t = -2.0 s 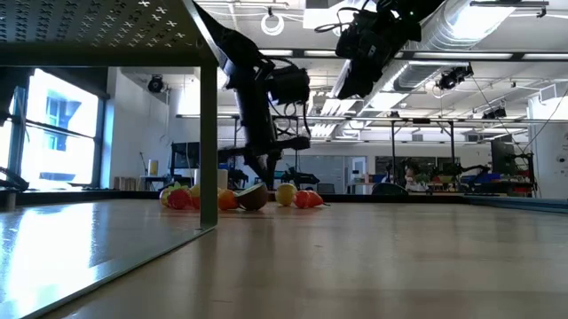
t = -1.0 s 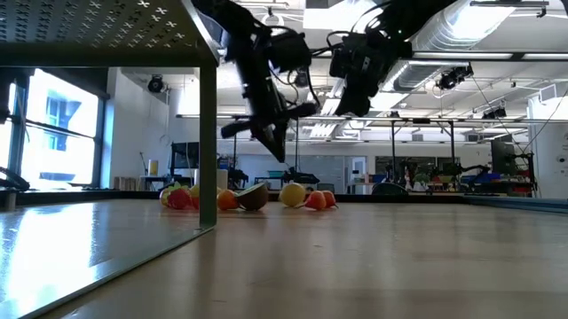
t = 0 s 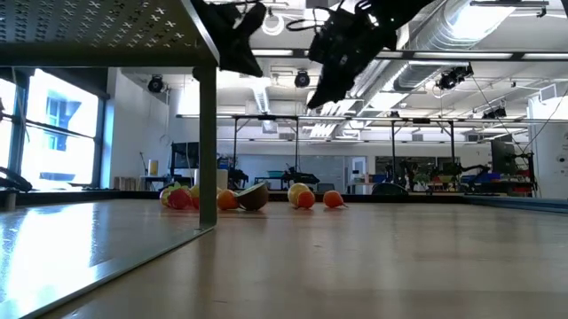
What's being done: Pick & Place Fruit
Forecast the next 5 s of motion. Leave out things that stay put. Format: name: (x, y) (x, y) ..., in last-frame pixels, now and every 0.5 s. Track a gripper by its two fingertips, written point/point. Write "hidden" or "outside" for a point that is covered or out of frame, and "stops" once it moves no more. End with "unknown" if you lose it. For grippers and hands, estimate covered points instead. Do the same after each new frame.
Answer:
yellow lemon: (299, 195) (297, 195) (295, 195) (287, 194) (283, 194) (279, 194) (276, 194) (269, 194) stops
robot's left gripper: (265, 72)/(265, 72) (242, 62)/(242, 62) (243, 57)/(243, 57) (233, 51)/(233, 51) (226, 39)/(226, 39) (226, 39)/(226, 39) stops
robot's right gripper: (312, 106)/(312, 106) (294, 98)/(294, 98) (287, 94)/(287, 94) (283, 91)/(283, 91) (285, 93)/(285, 93) (285, 93)/(285, 93) (285, 93)/(285, 93) (285, 93)/(285, 93) (285, 94)/(285, 94) (285, 94)/(285, 94) (284, 92)/(288, 99)

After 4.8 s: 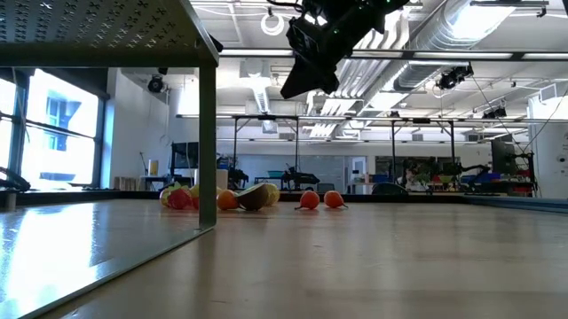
yellow lemon: (267, 194) (277, 194) (286, 194) (295, 194) (305, 194) (317, 195) (326, 195) (327, 193) (314, 171) (289, 101) (273, 26)
robot's right gripper: (284, 93)/(285, 95) (282, 93)/(293, 103) (281, 92)/(297, 105) (269, 115)/(290, 130) (287, 169)/(310, 175) (305, 190)/(328, 191) (316, 194)/(335, 196) (319, 195)/(336, 196) (308, 176)/(322, 180) (281, 95)/(291, 108) (269, 15)/(274, 33)

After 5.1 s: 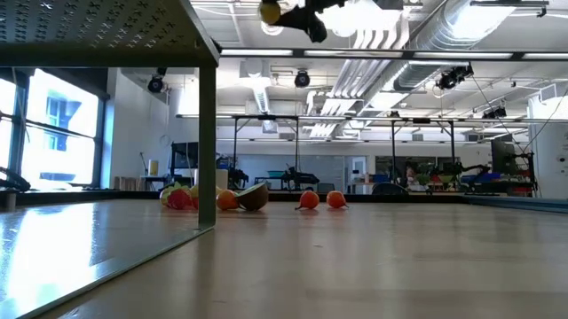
robot's left gripper: (224, 46)/(224, 46) (229, 3)/(229, 3) (229, 8)/outside outside outside outside outside outside outside outside outside
robot's right gripper: (267, 4)/(272, 23) outside/(263, 8) outside outside outside outside stops

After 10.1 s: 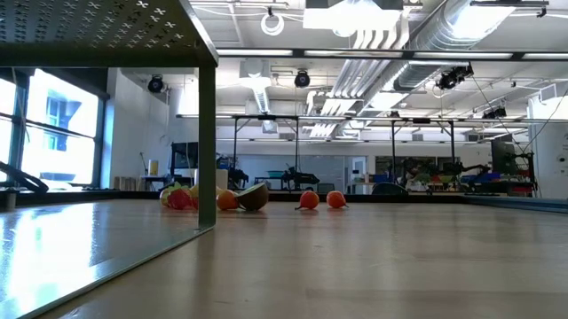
robot's right gripper: outside outside outside outside outside (319, 36)/(331, 53) (320, 116)/(337, 126) (329, 163)/(347, 167) (325, 180)/(343, 183) (343, 194)/(356, 197) (335, 194)/(344, 198)

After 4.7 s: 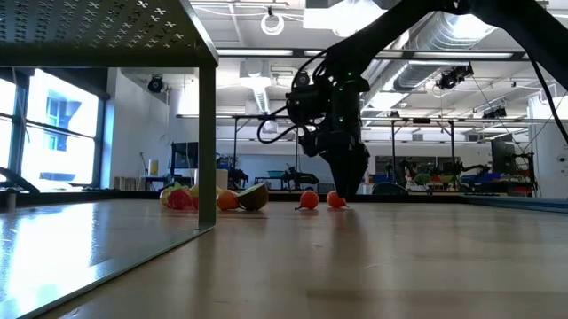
small red fruit with stem: (336, 199) (336, 199) (336, 199) (336, 199) (336, 199) (336, 199) (331, 175) (314, 106) (293, 20) (289, 3) (288, 2)
robot's right gripper: (344, 195)/(354, 198) (333, 194)/(343, 198) (331, 195)/(342, 197) (333, 203)/(344, 204) (329, 203)/(338, 204) (331, 203)/(336, 204) (327, 191)/(332, 193) (308, 106)/(313, 112) (285, 6)/(289, 17) outside/(285, 8) outside/(285, 9)

